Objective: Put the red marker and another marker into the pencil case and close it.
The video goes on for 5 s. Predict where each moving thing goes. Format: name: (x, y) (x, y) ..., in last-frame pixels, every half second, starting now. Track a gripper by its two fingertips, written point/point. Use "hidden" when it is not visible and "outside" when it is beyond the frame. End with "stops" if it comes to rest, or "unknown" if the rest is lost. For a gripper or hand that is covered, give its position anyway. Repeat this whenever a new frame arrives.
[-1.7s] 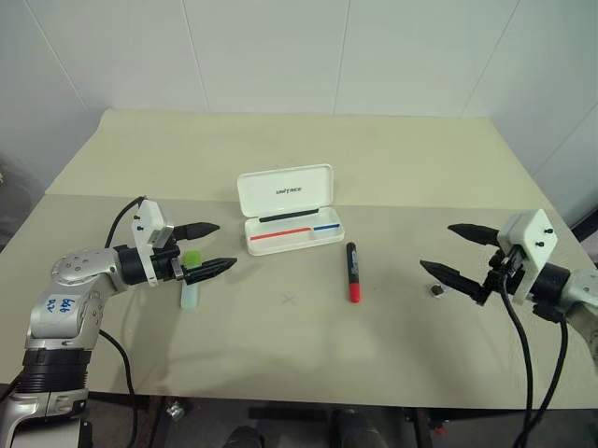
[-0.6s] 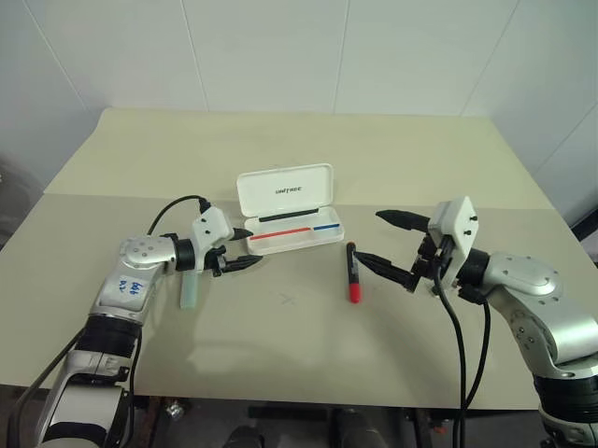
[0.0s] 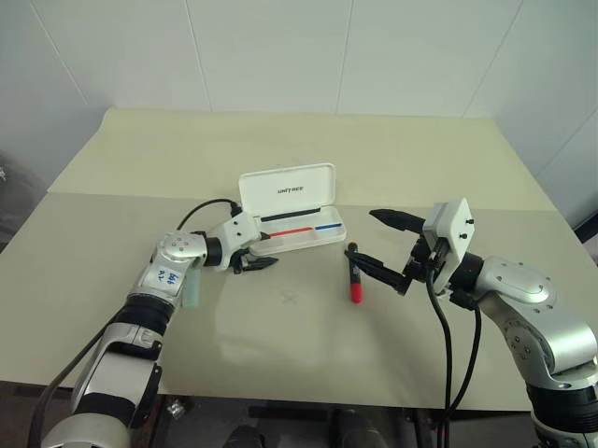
white pencil case: (291, 210) (295, 219) (294, 231) (298, 254) (324, 264) (330, 264) (335, 260) (339, 260) (339, 264) (339, 269) (336, 269)
red and black marker: (353, 273) (357, 274) (365, 275) (380, 277) (381, 277) (385, 278) (391, 280) (396, 281) (409, 281) (423, 282) (425, 281)
green-capped highlighter: (191, 280) (191, 280) (191, 280) (191, 280) (191, 280) (195, 277) (202, 273) (202, 273) (200, 275) (197, 276) (195, 277)
small gray eraser: (440, 289) (440, 289) (440, 289) (440, 289) (442, 289) (448, 291) (454, 293) (456, 295) (453, 294) (448, 293) (446, 292)
left gripper: (271, 237)/(279, 259) (276, 253)/(282, 267) (275, 271)/(279, 279) (273, 294)/(275, 302) (293, 303)/(294, 310) (300, 301)/(302, 309) (308, 298)/(310, 306) (315, 299)/(316, 308) (315, 300)/(315, 314) (314, 302)/(313, 322) (301, 266)/(301, 299)
right gripper: (368, 212)/(344, 251) (370, 206)/(345, 245) (373, 202)/(346, 241) (375, 205)/(349, 241) (382, 205)/(354, 240) (391, 203)/(361, 238) (388, 202)/(358, 237) (385, 206)/(355, 240) (383, 208)/(354, 242) (382, 209)/(352, 243) (406, 223)/(374, 251)

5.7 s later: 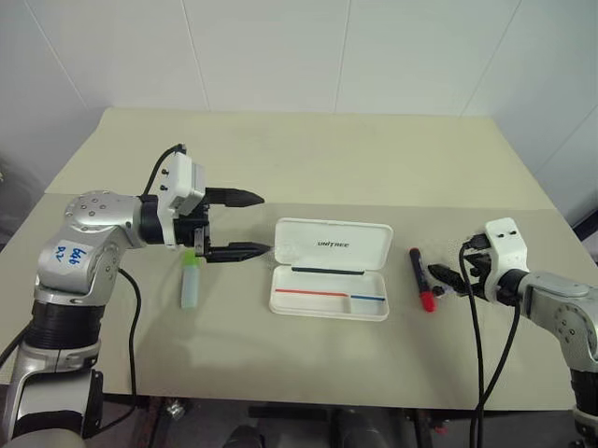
red and black marker: (421, 279) (418, 279) (416, 279) (425, 256) (449, 199) (451, 146) (370, 240) (349, 271) (338, 276) stops
small gray eraser: (443, 290) hidden hidden hidden hidden (480, 277) (480, 277) hidden hidden hidden hidden
left gripper: (265, 201)/(272, 248) (242, 205)/(250, 250) (238, 208)/(246, 252) (245, 208)/(252, 253) (253, 209)/(260, 254) (259, 212)/(264, 256) (229, 224)/(236, 264) (230, 244)/(238, 284) (242, 252)/(250, 292) (243, 247)/(258, 285) (215, 254)/(243, 275)
right gripper: (463, 256)/(427, 267) (444, 265)/(411, 277) (428, 272)/(407, 281) (428, 252)/(417, 258) (453, 197)/(440, 203) (458, 142)/(442, 150) (370, 235)/(366, 247) (347, 265)/(345, 277) (336, 261)/(336, 287) (337, 247)/(333, 291) (358, 237)/(350, 283)

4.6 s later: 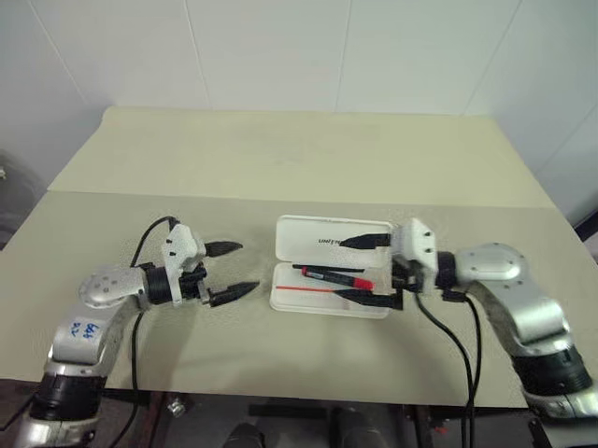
green-capped highlighter: (191, 279) (192, 278) (195, 277) (204, 275) (191, 256) (219, 228) (276, 250) (307, 280) (316, 297) stops
left gripper: (243, 245)/(260, 283) (210, 257)/(239, 276) (184, 275)/(218, 279) (194, 276)/(213, 278) (182, 259)/(200, 259) (211, 226)/(226, 238) (266, 243)/(274, 264) (298, 269)/(302, 290) (309, 287)/(310, 305) (311, 285)/(312, 309) (314, 275)/(311, 318)
right gripper: (338, 244)/(333, 291) (362, 236)/(352, 281) (378, 231)/(365, 275) (384, 231)/(370, 274) (378, 228)/(369, 276) (390, 241)/(383, 291) (434, 238)/(418, 280) (443, 244)/(423, 286) (441, 245)/(418, 285) (442, 242)/(417, 281) (447, 242)/(420, 277)

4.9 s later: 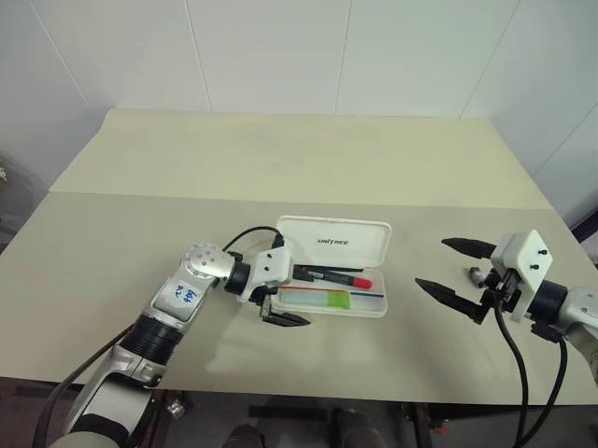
small gray eraser: (480, 277) (480, 277) (477, 276) (470, 275) (438, 266) (398, 264) (377, 280) (369, 299) stops
left gripper: (315, 280)/(311, 323) (312, 253)/(311, 299) (301, 225)/(302, 273) (292, 216)/(293, 264) (286, 223)/(288, 270) (280, 235)/(281, 284) (267, 263)/(268, 309) (265, 265)/(267, 309) (265, 265)/(267, 309) (263, 246)/(268, 290) (255, 245)/(257, 257)
right gripper: (440, 241)/(415, 279) (476, 248)/(441, 267) (487, 262)/(452, 273) (472, 267)/(454, 273) (434, 259)/(425, 266) (389, 258)/(385, 268) (370, 273)/(368, 286) (361, 292)/(358, 305) (358, 271)/(356, 308) (393, 258)/(387, 298) (427, 240)/(412, 276)

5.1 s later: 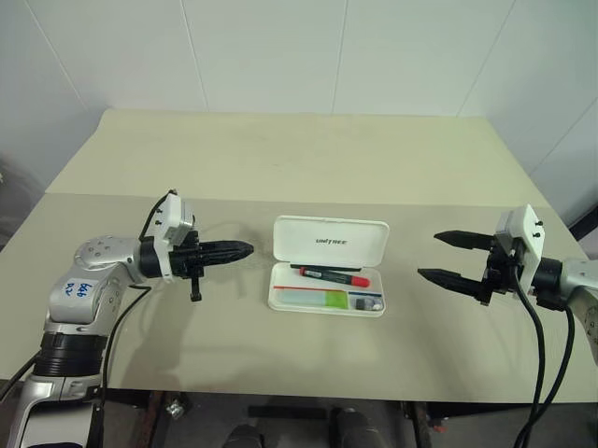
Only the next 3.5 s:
white pencil case: (330, 267) (330, 267) (329, 268) (329, 278) (329, 289) stops
left gripper: (253, 246)/(254, 250) (251, 219)/(252, 222) (281, 217)/(283, 222) (292, 246)/(293, 251) (301, 280)/(301, 284) (312, 283)/(311, 287) (283, 244)/(286, 254) (221, 226)/(236, 260)
right gripper: (434, 236)/(417, 271) (435, 234)/(416, 268) (432, 232)/(412, 266) (428, 237)/(408, 270) (426, 243)/(406, 274) (424, 248)/(401, 278) (423, 242)/(400, 273) (423, 230)/(401, 261)

